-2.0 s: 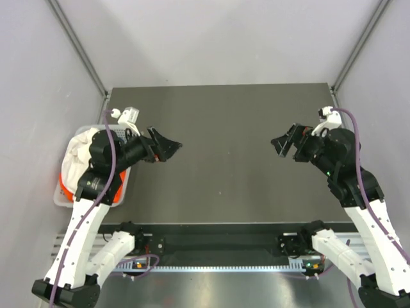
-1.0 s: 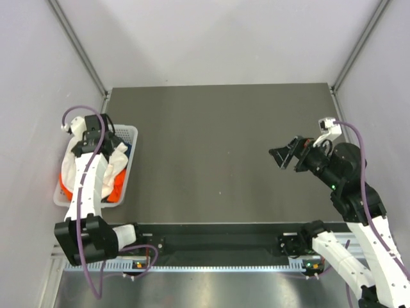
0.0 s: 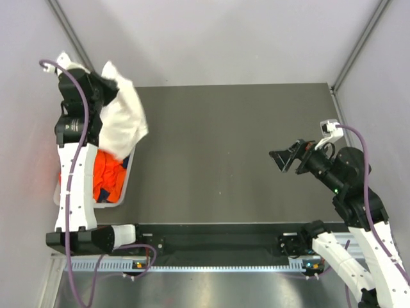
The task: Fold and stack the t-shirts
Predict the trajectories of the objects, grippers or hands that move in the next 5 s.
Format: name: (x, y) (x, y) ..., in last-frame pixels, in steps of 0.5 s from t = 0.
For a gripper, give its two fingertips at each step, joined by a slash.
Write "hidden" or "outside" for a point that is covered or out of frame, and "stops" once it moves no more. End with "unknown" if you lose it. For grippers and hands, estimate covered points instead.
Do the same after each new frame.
white t-shirt with red Coca-Cola print: (120, 117) (199, 152) (236, 169) (236, 169) (236, 169) (236, 167) (260, 110) (247, 141) (259, 159) (261, 161) (261, 162)
robot's left gripper: (115, 82)/(115, 82) (196, 105)/(196, 105) (186, 166)/(197, 161) (182, 188)/(194, 183) (186, 190)/(198, 186) (196, 181)/(196, 181) (196, 74)/(196, 74) (180, 131)/(180, 131) (218, 168)/(218, 168) (212, 157)/(221, 151) (191, 155)/(200, 148)
robot's right gripper: (270, 150)/(290, 148) (273, 151)/(294, 150) (265, 151)/(276, 153) (269, 183)/(281, 185) (276, 187)/(289, 194) (285, 182)/(285, 182) (321, 85)/(321, 85) (305, 152)/(305, 152) (309, 167)/(319, 171) (266, 141)/(279, 140) (248, 158)/(261, 159)

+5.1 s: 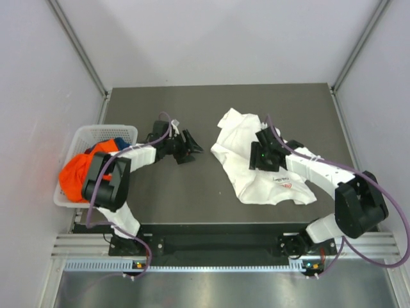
white t-shirt with red Coca-Cola print: (261, 162) (264, 161) (270, 159) (269, 156) (264, 137) (259, 119) (248, 128) (230, 156) (229, 158) (232, 151) (233, 150)
robot's left gripper: (196, 158)/(204, 151) (205, 130)/(214, 125) (217, 125)/(227, 121) (227, 125)/(236, 118) (234, 119)/(237, 116) (222, 91)/(222, 91) (201, 108)/(201, 108) (192, 189)/(196, 188) (181, 176)/(193, 172) (192, 151)/(201, 148) (186, 147)/(198, 143)
robot's right gripper: (251, 167)/(265, 168) (264, 165)/(264, 165) (294, 158)/(294, 158) (295, 163)/(295, 163) (294, 163)/(294, 163) (304, 114)/(304, 114) (314, 124)/(314, 124) (289, 173)/(301, 177) (269, 169)/(278, 171) (275, 150)/(282, 152) (307, 157)/(315, 163)

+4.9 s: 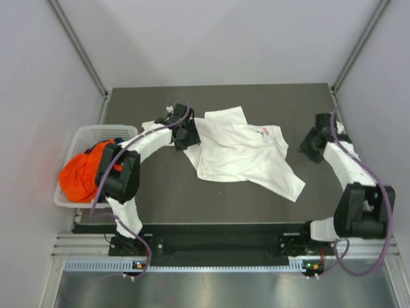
robot's left gripper: (187, 148)/(198, 144) (187, 150)/(199, 146) (187, 153)/(199, 149) (187, 153)/(199, 149) (187, 154)/(199, 150) (187, 155)/(198, 151) (177, 146)/(189, 141) (183, 130)/(194, 126) (194, 141)/(205, 139) (194, 141)/(194, 141) (172, 110)/(172, 110)
robot's right gripper: (300, 152)/(309, 158) (306, 182)/(312, 187) (304, 182)/(308, 186) (305, 179)/(307, 180) (306, 183)/(311, 187) (301, 184)/(305, 188) (305, 175)/(305, 175) (294, 163)/(294, 163) (292, 164)/(292, 164) (295, 164)/(295, 164) (321, 126)/(321, 126)

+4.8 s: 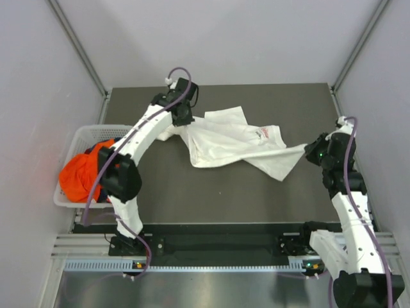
white t-shirt with red Coca-Cola print: (231, 141) (230, 145) (230, 150) (230, 151) (230, 151) (230, 151) (235, 136) (260, 127) (282, 177) (254, 155) (268, 136)
robot's left gripper: (184, 124)/(184, 124) (174, 133)/(174, 133) (175, 167)/(181, 164) (181, 177)/(188, 174) (183, 174)/(189, 170) (186, 172)/(186, 172) (176, 105)/(176, 105) (143, 78)/(143, 78) (149, 83)/(149, 83) (153, 69)/(153, 69) (131, 88)/(131, 88)
robot's right gripper: (307, 147)/(307, 147) (337, 117)/(337, 117) (338, 141)/(338, 141) (332, 145)/(332, 145) (330, 145)/(330, 145) (329, 146)/(329, 146) (341, 106)/(341, 106) outside outside (364, 40)/(364, 40) outside

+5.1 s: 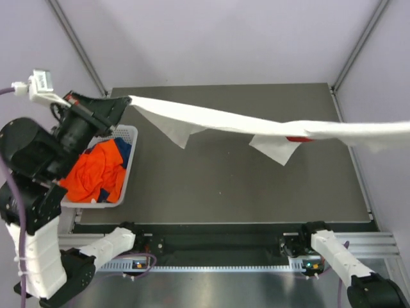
white t-shirt with red Coca-Cola print: (272, 132) (269, 195) (228, 187) (223, 163) (254, 134) (272, 145) (269, 195) (236, 150) (238, 125) (234, 128) (233, 133)
robot's left gripper: (128, 96)/(128, 96) (117, 100)/(117, 100) (159, 101)/(159, 101) (163, 103)/(163, 103) (161, 73)/(161, 73) (136, 92)/(136, 92) (130, 86)/(130, 86) (167, 77)/(167, 77) (166, 80)/(166, 80) (164, 70)/(164, 70) (165, 83)/(165, 83)
robot's right gripper: outside outside (296, 52)/(297, 52) (299, 73)/(299, 73) (344, 28)/(344, 28) outside outside (318, 34)/(318, 34) (302, 43)/(302, 43) (298, 55)/(298, 55) (306, 82)/(306, 82)

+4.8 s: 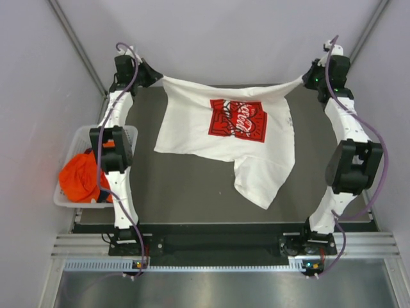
white t-shirt with red Coca-Cola print: (233, 131) (233, 137) (233, 139) (233, 140) (234, 131) (234, 122) (235, 120) (234, 126) (234, 132) (233, 136) (233, 137)
robot's left gripper: (162, 76)/(162, 76) (169, 104)/(169, 104) (163, 103)/(163, 103) (164, 112)/(164, 112) (167, 71)/(167, 71) (171, 78)/(171, 78) (169, 73)/(169, 73) (170, 79)/(170, 79) (169, 87)/(169, 87) (167, 99)/(167, 99) (161, 111)/(164, 110)
robot's right gripper: (304, 77)/(304, 77) (307, 97)/(307, 97) (308, 123)/(308, 123) (303, 141)/(303, 141) (308, 69)/(308, 69) (297, 58)/(297, 58) (306, 31)/(306, 31) (296, 68)/(297, 68) (304, 74)/(304, 74) (299, 119)/(299, 119) (290, 145)/(293, 147)

